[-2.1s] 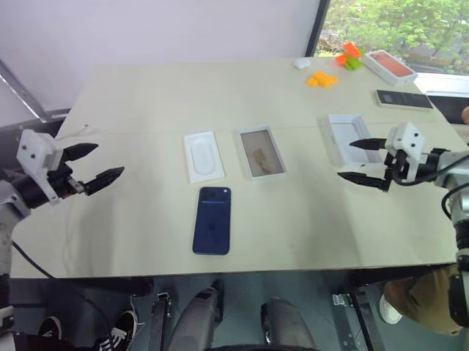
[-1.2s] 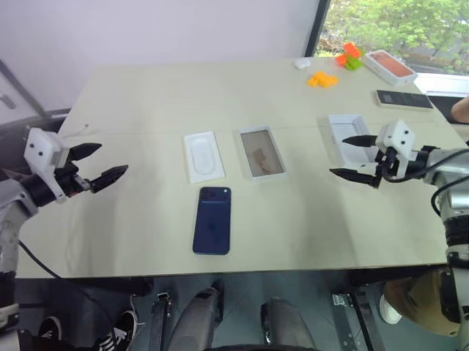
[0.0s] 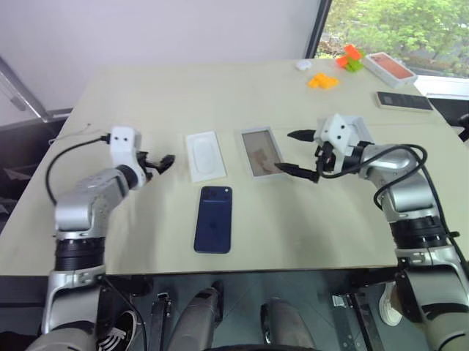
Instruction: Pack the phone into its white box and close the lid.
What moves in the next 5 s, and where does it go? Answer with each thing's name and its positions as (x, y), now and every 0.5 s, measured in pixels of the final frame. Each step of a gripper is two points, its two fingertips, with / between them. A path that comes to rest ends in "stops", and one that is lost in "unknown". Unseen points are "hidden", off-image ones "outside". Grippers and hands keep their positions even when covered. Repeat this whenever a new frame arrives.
white insert tray: (204, 156) (206, 156) (209, 156) (215, 157) (207, 146) (234, 128) (252, 139) (260, 145) (266, 148) stops
left gripper: (139, 143)/(174, 156) (167, 150)/(194, 159) (184, 153)/(201, 157) (196, 158)/(204, 156) (191, 145)/(196, 147) (219, 127)/(225, 131) (240, 133)/(247, 137) (252, 135)/(259, 138) (252, 135)/(262, 136) (219, 136)/(238, 137) (202, 131)/(216, 139)
right gripper: (287, 135)/(274, 164) (287, 136)/(274, 166) (288, 138)/(274, 167) (289, 138)/(275, 167) (298, 135)/(284, 163) (317, 142)/(303, 168) (324, 147)/(310, 173) (326, 146)/(311, 173) (324, 144)/(309, 171) (308, 139)/(293, 166) (279, 140)/(268, 162)

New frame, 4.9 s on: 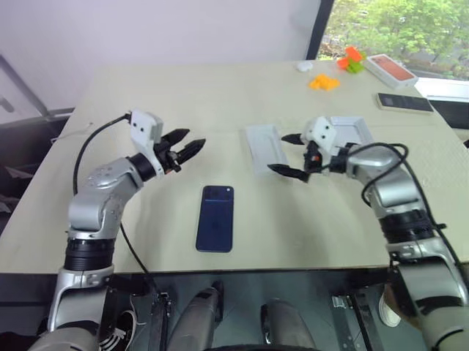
left gripper: (190, 130)/(206, 140) (252, 135)/(255, 135) (256, 156)/(259, 157) (218, 124)/(236, 132) (181, 148)/(200, 171) (166, 168)/(186, 192) (166, 206)/(181, 215) (188, 225)/(195, 222) (198, 219)/(207, 211) (201, 217)/(213, 211) (202, 216)/(215, 209)
right gripper: (281, 138)/(267, 165) (273, 147)/(273, 148) (274, 161)/(273, 163) (278, 130)/(265, 154) (258, 158)/(252, 185) (258, 159)/(255, 186) (252, 170)/(251, 195) (247, 210)/(247, 211) (238, 213)/(238, 214) (233, 211)/(233, 213) (232, 210)/(232, 211)

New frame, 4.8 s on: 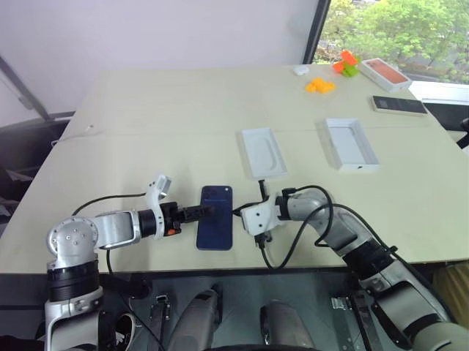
dark blue phone: (215, 218) (216, 215) (216, 214) (215, 212) (216, 209) (221, 207) (219, 208) (214, 211) (208, 214) (195, 192) (194, 185)
left gripper: (201, 217)/(215, 210) (203, 214)/(215, 207) (203, 211)/(213, 204) (202, 207)/(211, 198) (204, 203)/(212, 193) (210, 203)/(216, 192) (211, 206)/(217, 197) (209, 212)/(214, 205) (207, 217)/(211, 213) (199, 196)/(203, 192) (200, 189)/(203, 185)
right gripper: (232, 211)/(232, 213) (232, 208)/(232, 209) (232, 206)/(232, 208) (231, 206)/(231, 208) (231, 206)/(231, 207) (231, 204)/(231, 205) (230, 204)/(230, 206) (228, 205)/(228, 207) (226, 206)/(226, 209) (246, 173)/(245, 196) (259, 157)/(259, 186)

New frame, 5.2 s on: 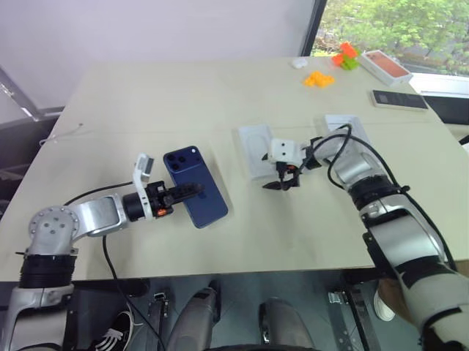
white insert tray: (262, 150) (261, 151) (265, 160) (267, 177) (268, 187) (269, 190) (269, 191) (269, 191) (269, 191) hidden hidden
white box base with brown interior: (262, 154) (261, 153) (265, 161) (267, 179) (268, 189) stops
dark blue phone: (196, 186) (200, 187) (200, 186) (198, 181) (206, 177) (227, 176) (251, 184) (258, 186) (268, 186) stops
left gripper: (202, 191)/(204, 187) (205, 191)/(208, 188) (205, 190)/(208, 186) (203, 186)/(206, 182) (211, 181)/(214, 178) (231, 180)/(233, 176) (252, 186)/(255, 184) (260, 189)/(263, 186) (271, 189)/(282, 176) (262, 184)/(270, 177) (252, 180)/(258, 176)
right gripper: (261, 159)/(262, 186) (261, 170)/(260, 183) (265, 179)/(264, 188) (269, 198)/(268, 209) (273, 200)/(272, 215) (292, 176)/(290, 201) (303, 171)/(300, 200) (301, 174)/(298, 203) (300, 174)/(296, 203) (295, 166)/(289, 193) (287, 157)/(281, 182)

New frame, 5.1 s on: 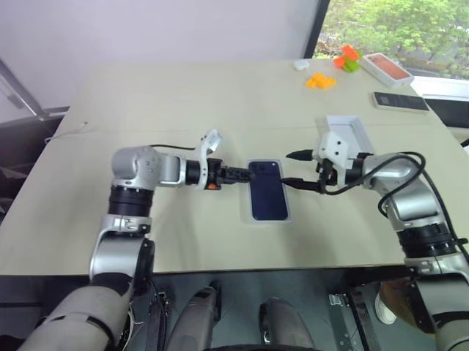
white box lid with blue phone picture: (354, 142) (354, 142) (354, 142) (354, 142) (352, 142) (346, 140) (327, 133) (256, 116) (239, 151) (226, 179) (229, 183)
left gripper: (250, 179)/(256, 175) (258, 186)/(261, 185) (249, 183)/(256, 183) (208, 146)/(229, 157) (207, 145)/(225, 165) (206, 146)/(225, 164) (203, 143)/(222, 160) (193, 144)/(213, 158) (191, 153)/(211, 168) (192, 163)/(211, 177) (201, 173)/(216, 185)
right gripper: (286, 156)/(279, 180) (276, 179)/(276, 181) (282, 180)/(279, 186) (312, 141)/(301, 163) (318, 129)/(314, 143) (336, 138)/(327, 149) (326, 139)/(323, 141) (256, 126)/(252, 123) (237, 157)/(233, 154) (224, 182)/(219, 178) (230, 184)/(221, 175)

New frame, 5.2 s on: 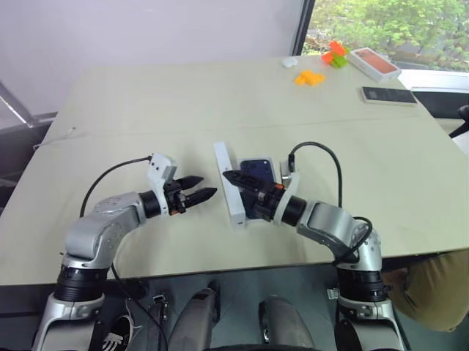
white box lid with blue phone picture: (230, 184) (233, 184) (245, 184) (260, 186) (260, 191) (259, 192) (263, 192) (268, 191) stops
left gripper: (204, 178)/(218, 189) (217, 179)/(223, 184) (232, 179)/(234, 180) (249, 171)/(252, 172) (238, 171)/(240, 172) (224, 183)/(226, 184) (232, 181)/(234, 182) (240, 179)/(242, 180) (244, 176)/(246, 178) (244, 179)/(246, 181) (243, 181)/(245, 183)
right gripper: (233, 184)/(222, 173) (265, 167)/(250, 164) (292, 155)/(279, 173) (299, 153)/(290, 183) (301, 148)/(290, 177) (298, 152)/(288, 176) (292, 164)/(286, 179) (285, 176)/(284, 181) (282, 180)/(282, 182) (286, 182)/(286, 184) (289, 184)/(289, 186)

